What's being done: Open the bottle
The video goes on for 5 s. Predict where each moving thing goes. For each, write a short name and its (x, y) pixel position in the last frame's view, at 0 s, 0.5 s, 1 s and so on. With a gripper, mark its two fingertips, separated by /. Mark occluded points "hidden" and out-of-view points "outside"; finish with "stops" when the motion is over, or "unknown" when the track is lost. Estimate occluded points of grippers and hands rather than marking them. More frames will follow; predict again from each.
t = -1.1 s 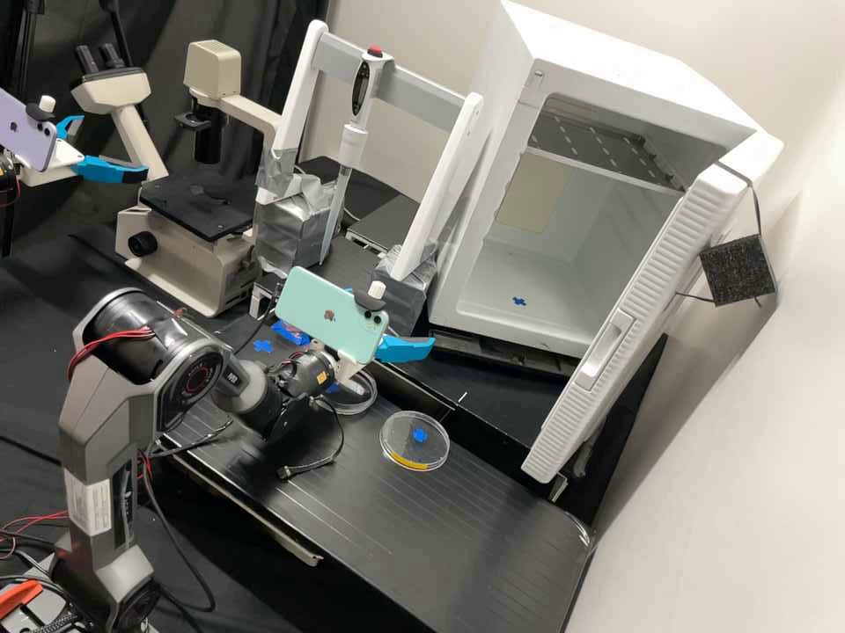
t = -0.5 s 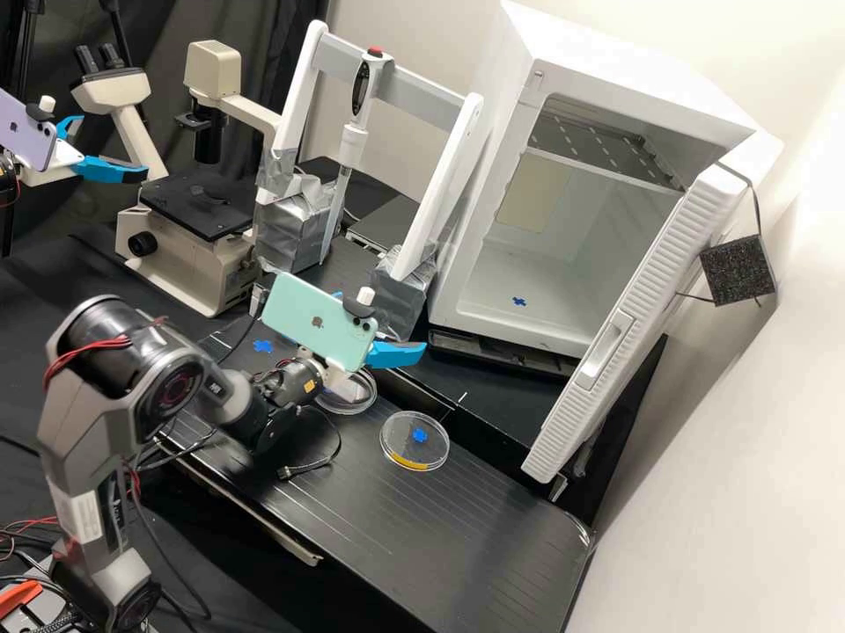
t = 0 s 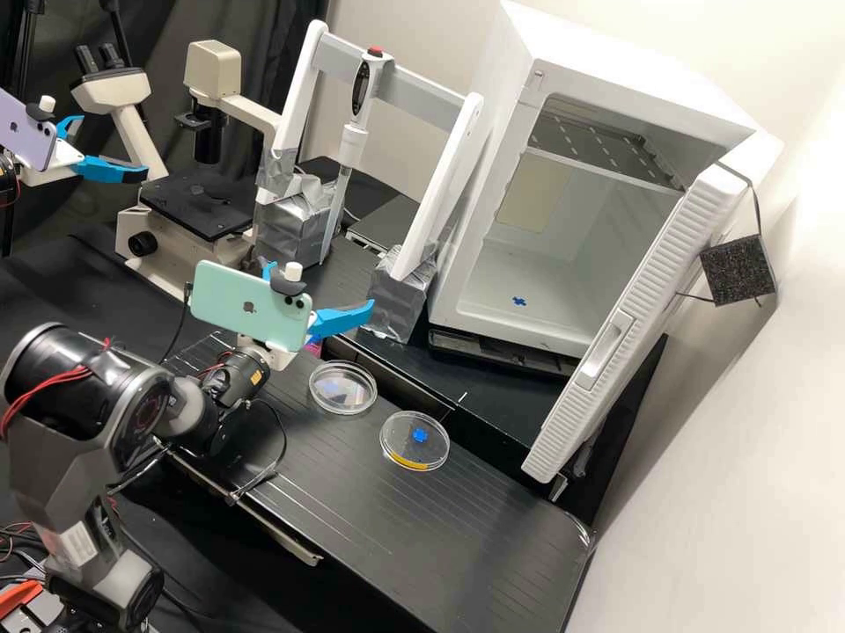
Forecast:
white bottle cap: hidden (298, 306) (298, 306) (298, 306) (298, 306) (298, 306) (297, 305) (293, 302) (289, 299) (283, 303) (274, 318)
robot's right gripper: (374, 305)/(273, 263) (364, 313)/(266, 278) (320, 297)/(307, 292) (320, 297)/(306, 292) (320, 297)/(306, 292) (316, 296)/(302, 292) (314, 295)/(301, 290) (311, 291)/(297, 286) (317, 271)/(303, 266) (289, 298)/(274, 294) (282, 323)/(267, 319)

